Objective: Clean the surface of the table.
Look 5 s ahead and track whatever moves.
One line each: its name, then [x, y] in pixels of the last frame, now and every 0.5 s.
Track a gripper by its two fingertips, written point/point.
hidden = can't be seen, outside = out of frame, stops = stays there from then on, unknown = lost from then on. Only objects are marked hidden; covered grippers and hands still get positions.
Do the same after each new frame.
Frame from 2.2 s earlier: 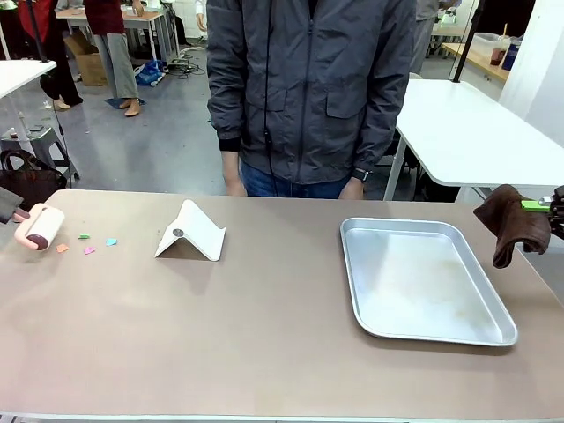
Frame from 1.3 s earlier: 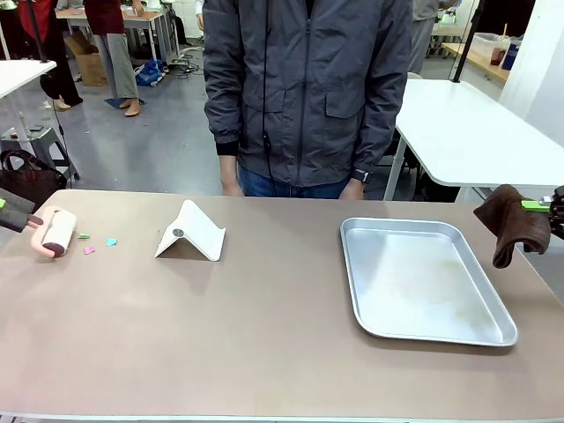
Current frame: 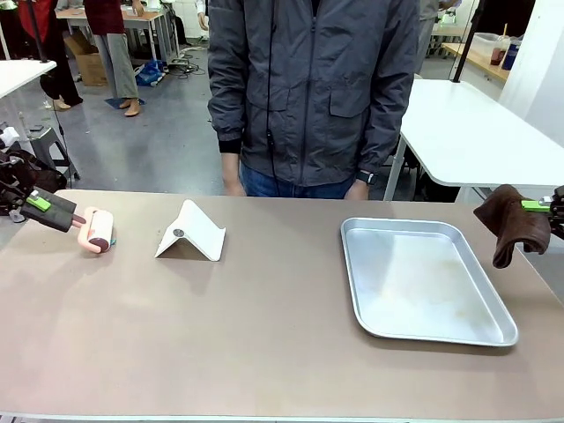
pink lint roller with black grip: [74, 221] [84, 219] [104, 219] [93, 210] [56, 174] [29, 174] [8, 174] [10, 175] [12, 174] [21, 167] [39, 157]
brown cloth: [512, 223] [512, 223] [512, 223] [512, 223] [512, 223] [512, 223] [512, 223] [512, 223] [511, 223] [506, 224] [468, 222]
orange paper scrap: hidden [115, 230] hidden hidden [108, 191] [80, 189] [57, 187] [60, 188] [62, 188] [75, 183] [96, 177]
green paper scrap: hidden [106, 214] [143, 219] [134, 207] [102, 168] [72, 165] [49, 162] [52, 162] [55, 163] [68, 156] [93, 147]
pink paper scrap: hidden hidden [137, 233] [126, 222] [90, 182] [56, 178] [28, 175] [31, 176] [33, 175] [46, 170] [67, 163]
blue paper scrap: [111, 241] hidden [128, 218] [115, 210] hidden hidden hidden hidden hidden hidden hidden
robot's left gripper: [45, 211]/[39, 216] [57, 211]/[51, 216] [76, 214]/[71, 219] [64, 203]/[60, 210] [15, 171]/[15, 180] outside outside outside outside outside outside
robot's right gripper: [520, 212]/[521, 208] [520, 212]/[521, 208] [520, 212]/[521, 208] [520, 212]/[521, 208] [520, 212]/[521, 208] [520, 212]/[521, 208] [520, 212]/[521, 208] [520, 212]/[521, 208] [520, 212]/[521, 208] [520, 213]/[521, 208] [466, 212]/[467, 208]

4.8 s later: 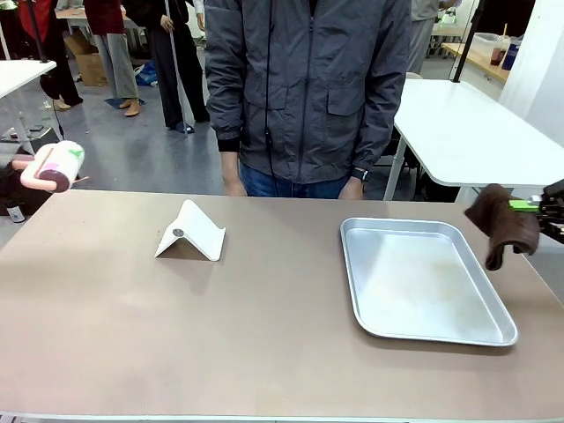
pink lint roller with black grip: [26, 163] [51, 151] [99, 169] [131, 189] [147, 194] [176, 203] [202, 210] [216, 215] [212, 222] [207, 213] [204, 211]
brown cloth: [503, 224] [410, 220] [349, 226] [336, 231] [331, 233] [313, 238] [304, 242] stops
orange paper scrap: [82, 180] [110, 181] [156, 210] [185, 232] [196, 237] [213, 249] hidden hidden hidden [226, 249] [225, 249]
green paper scrap: [77, 152] [110, 147] [160, 173] [190, 196] [202, 202] [224, 218] [239, 225] [245, 227] [240, 235] [236, 226] [234, 224]
pink paper scrap: [53, 167] [82, 166] [133, 194] [166, 217] [180, 222] [205, 233] [226, 238] [237, 238] [232, 245] [228, 235] [226, 232]
blue paper scrap: hidden [91, 147] [131, 171] [164, 194] [178, 200] [203, 212] [222, 219] [232, 222] [227, 230] [223, 220] [221, 218]
robot's left gripper: outside outside [52, 149]/[51, 158] [101, 182]/[98, 190] [95, 175]/[93, 182] [154, 183]/[148, 189] [187, 190]/[178, 195] [204, 193]/[195, 197] [200, 202]/[192, 205] [194, 191]/[186, 196] [191, 189]/[183, 193]
robot's right gripper: [503, 212]/[504, 207] [402, 210]/[402, 205] [340, 213]/[339, 209] [341, 217]/[341, 213] [337, 221]/[336, 217] [309, 227]/[308, 224] [302, 234]/[301, 230] stops

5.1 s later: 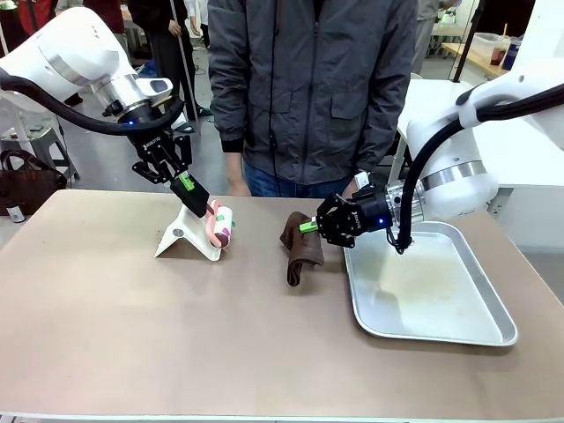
pink lint roller with black grip: [204, 211] [202, 216] [200, 217] stops
brown cloth: [301, 245] [303, 244] [303, 243] [303, 242] [304, 243] [305, 250] [310, 256] [313, 260] stops
green paper scrap: [234, 224] [232, 229] [230, 230] stops
robot's left gripper: [191, 189]/[183, 194] [188, 194]/[180, 199] [183, 194]/[176, 198] [183, 196]/[176, 200] [184, 196]/[176, 201] [187, 194]/[169, 203] [186, 186]/[155, 202] [155, 180]/[123, 197] [125, 165]/[94, 188] [81, 153]/[58, 189] [62, 148]/[54, 193]
robot's right gripper: [301, 234]/[300, 230] [303, 233]/[301, 229] [301, 231]/[299, 227] [302, 231]/[301, 227] [303, 231]/[302, 228] [311, 242]/[301, 219] [319, 250]/[303, 221] [320, 248]/[297, 222] [340, 222]/[309, 206] [357, 218]/[329, 192] [413, 236]/[396, 194]

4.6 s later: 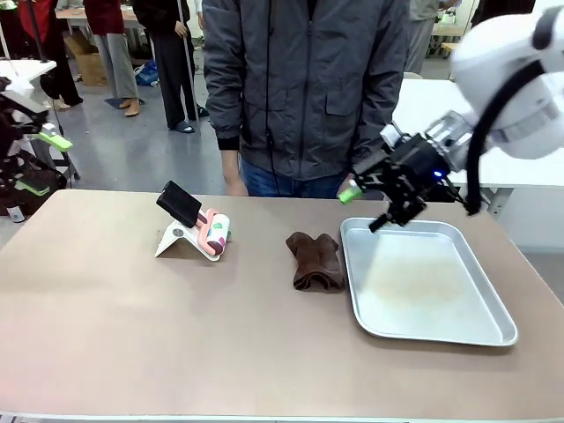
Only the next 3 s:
robot's left gripper: [69, 152]/[48, 191] [72, 146]/[67, 191] [92, 143]/[93, 188] stops
robot's right gripper: [368, 228]/[340, 200] [425, 229]/[415, 183] [472, 187]/[490, 132] [464, 192]/[479, 137] stops

